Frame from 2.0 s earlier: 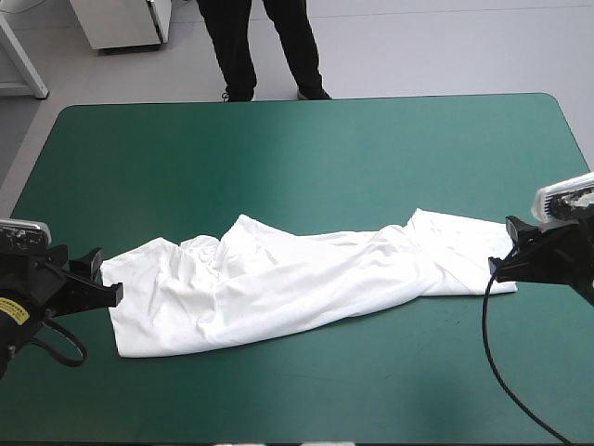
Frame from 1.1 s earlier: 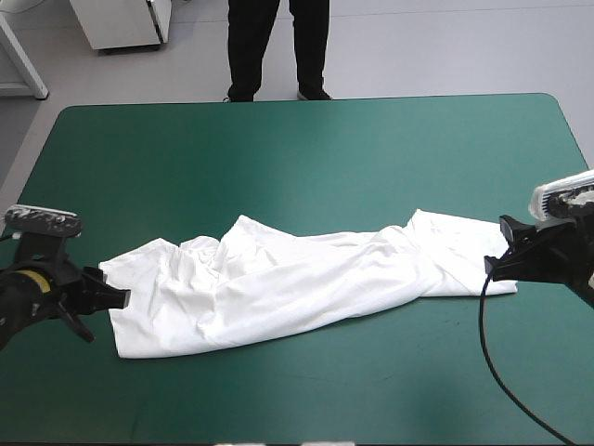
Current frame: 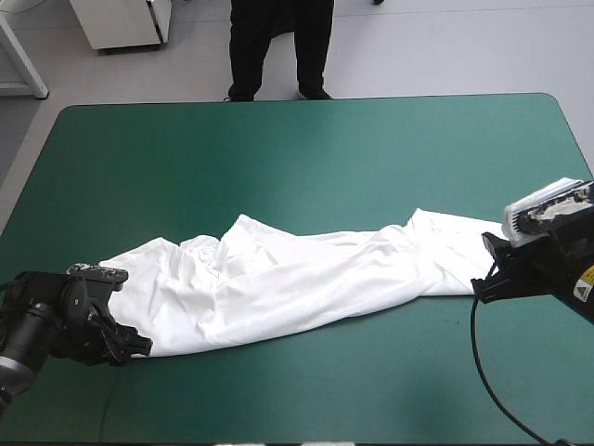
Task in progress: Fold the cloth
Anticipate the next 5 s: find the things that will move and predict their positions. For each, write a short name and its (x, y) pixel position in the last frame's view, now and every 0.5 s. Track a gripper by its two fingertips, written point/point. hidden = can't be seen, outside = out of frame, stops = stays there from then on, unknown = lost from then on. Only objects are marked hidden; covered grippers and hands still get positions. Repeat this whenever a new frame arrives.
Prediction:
white T-shirt: (292, 279) (292, 279) (295, 279) (299, 279) (307, 278) (307, 278) (307, 278) (310, 275) (314, 271) (299, 286) (291, 299)
left gripper: (122, 361)/(91, 355) (142, 351)/(112, 343) (140, 346)/(116, 337) (148, 336)/(134, 331) (165, 338)/(159, 335) (167, 339)/(161, 336) (165, 338)/(160, 335) (163, 308)/(158, 306) (162, 277)/(156, 275) (84, 247)/(78, 244) (35, 225)/(29, 221)
right gripper: (485, 235)/(521, 237) (486, 237)/(521, 239) (483, 282)/(514, 284) (470, 283)/(495, 296) (500, 294)/(531, 294) (495, 286)/(527, 288) (484, 270)/(514, 271) (486, 250)/(505, 250) (489, 230)/(496, 230) (536, 196)/(542, 193) (569, 176)/(575, 172)

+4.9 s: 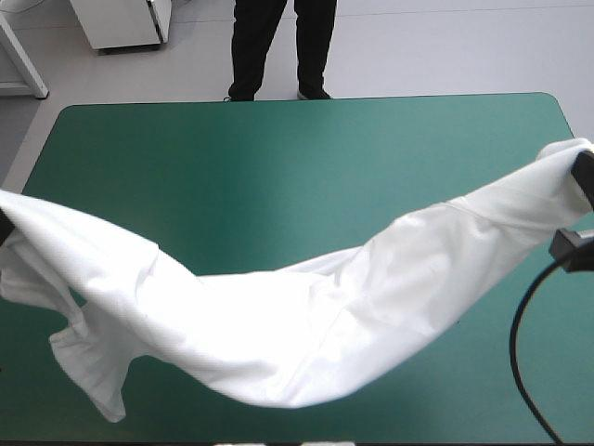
white T-shirt: (287, 298) (312, 301) (311, 295) (305, 288) stops
left gripper: (19, 221)/(13, 217) (117, 242)/(111, 239) (162, 227)/(156, 224) (196, 203)/(190, 201) (202, 199)/(187, 203) (185, 208)/(167, 224) (189, 235)/(171, 243) (197, 264)/(178, 262) (206, 293)/(185, 281) (211, 294)/(197, 285) (216, 290)/(208, 285)
right gripper: (575, 167)/(581, 162) (539, 223)/(545, 222) (503, 214)/(510, 214) (467, 191)/(473, 192) (454, 184)/(476, 185) (456, 170)/(479, 174) (457, 190)/(478, 202) (458, 216)/(476, 235) (458, 242)/(474, 269) (448, 246)/(464, 264) (437, 245)/(452, 253)

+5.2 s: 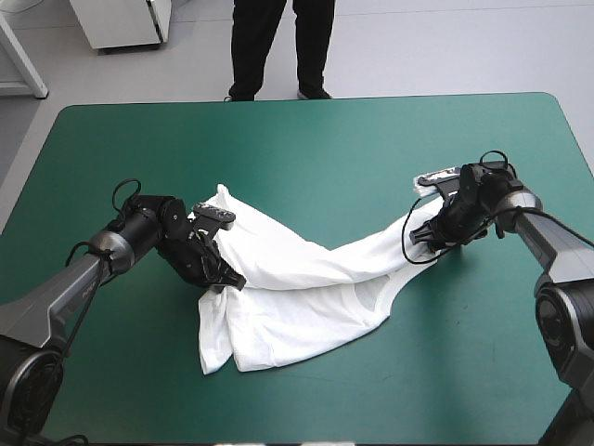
white T-shirt: (308, 285) (310, 284) (312, 282) (319, 300) (328, 322) (337, 345) (335, 326) (332, 308) (329, 290) stops
left gripper: (218, 288)/(213, 285) (211, 280)/(206, 277) (205, 271)/(199, 268) (168, 268)/(162, 264) (125, 265)/(118, 261) (82, 263)/(75, 257) (149, 229)/(142, 225) (213, 196)/(208, 194) (207, 191)/(201, 189) (204, 197)/(197, 195) (198, 202)/(182, 208)
right gripper: (432, 245)/(448, 249) (444, 244)/(455, 246) (455, 243)/(463, 243) outside outside outside outside (439, 170)/(445, 170) (430, 166)/(437, 167) (435, 172)/(446, 174) (434, 176)/(458, 182)

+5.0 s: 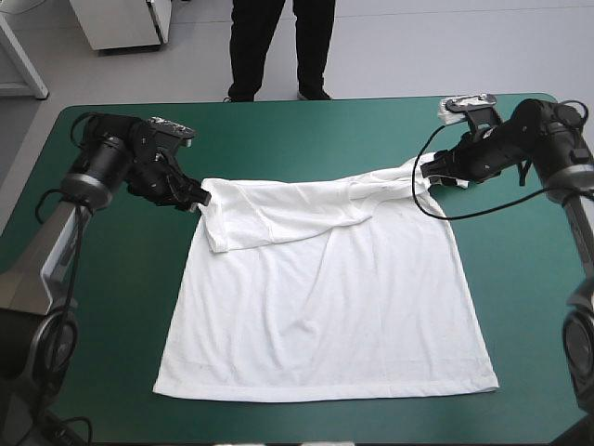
white T-shirt: (329, 289) (329, 289) (329, 289) (329, 289) (329, 289) (329, 289) (329, 289) (328, 256) (326, 221) (328, 192) (341, 153)
left gripper: (199, 201)/(183, 206) (175, 286)/(160, 307) (173, 349)/(156, 361) (175, 382)/(160, 375) (169, 374)/(163, 372) (170, 374)/(164, 372) (171, 374)/(166, 371) (173, 296)/(167, 293) outside outside outside
right gripper: (433, 175)/(458, 180) (445, 255)/(462, 281) (451, 289)/(469, 321) (455, 309)/(474, 339) (465, 348)/(483, 374) (464, 359)/(480, 381) (466, 376)/(471, 381) (466, 294)/(472, 296) outside outside outside

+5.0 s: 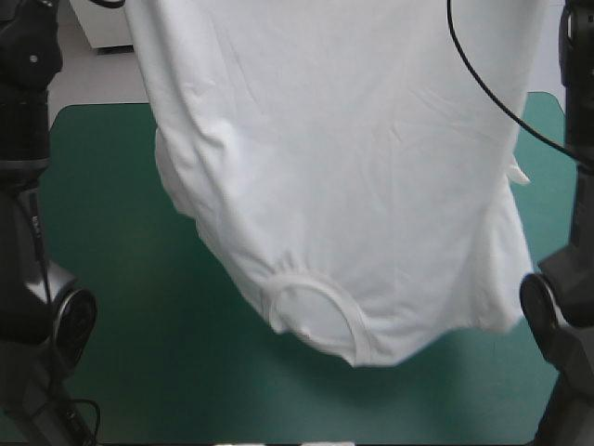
white T-shirt: (342, 155) (307, 37) (315, 80) (326, 128) (339, 192) (341, 250) (342, 274) stops
left gripper: outside outside outside (190, 114)/(185, 111) (178, 236)/(172, 233) (170, 336)/(164, 334) (168, 381)/(161, 383) (168, 384)/(156, 398) (171, 309)/(153, 330) (192, 234)/(173, 240) (209, 225)/(189, 221)
right gripper: outside outside outside (470, 113)/(477, 114) (494, 227)/(501, 228) (507, 339)/(514, 340) (503, 388)/(511, 396) (496, 385)/(509, 414) (497, 330)/(510, 364) (487, 237)/(499, 265) (469, 201)/(487, 215)

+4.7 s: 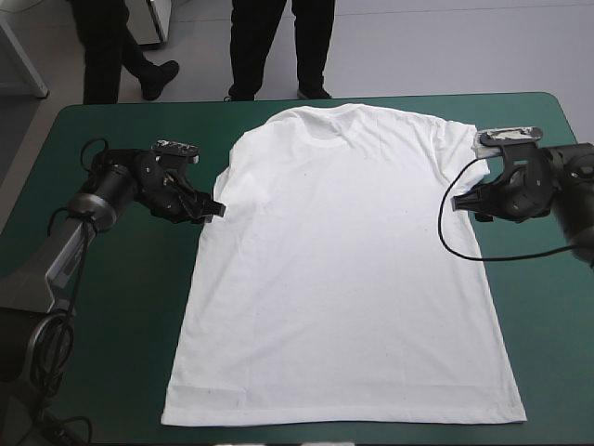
white T-shirt: (343, 278) (343, 278) (343, 278) (343, 278) (343, 277) (343, 272) (337, 233) (332, 153) (334, 102) (324, 104) (324, 146)
left gripper: (208, 218)/(187, 216) (211, 230)/(191, 226) (215, 236)/(203, 232) (217, 234)/(212, 232) (218, 228)/(213, 226) (213, 210)/(207, 208) (182, 155)/(176, 151) (140, 77)/(134, 73) (167, 20)/(162, 17) (177, 62)/(172, 59) (186, 113)/(180, 111)
right gripper: (473, 194)/(485, 218) (465, 208)/(489, 212) (464, 218)/(494, 216) (455, 229)/(484, 229) (451, 231)/(470, 231) (459, 214)/(465, 214) (487, 147)/(494, 146) (520, 50)/(527, 49) (498, 11)/(505, 9) (473, 53)/(480, 52) (460, 111)/(467, 111)

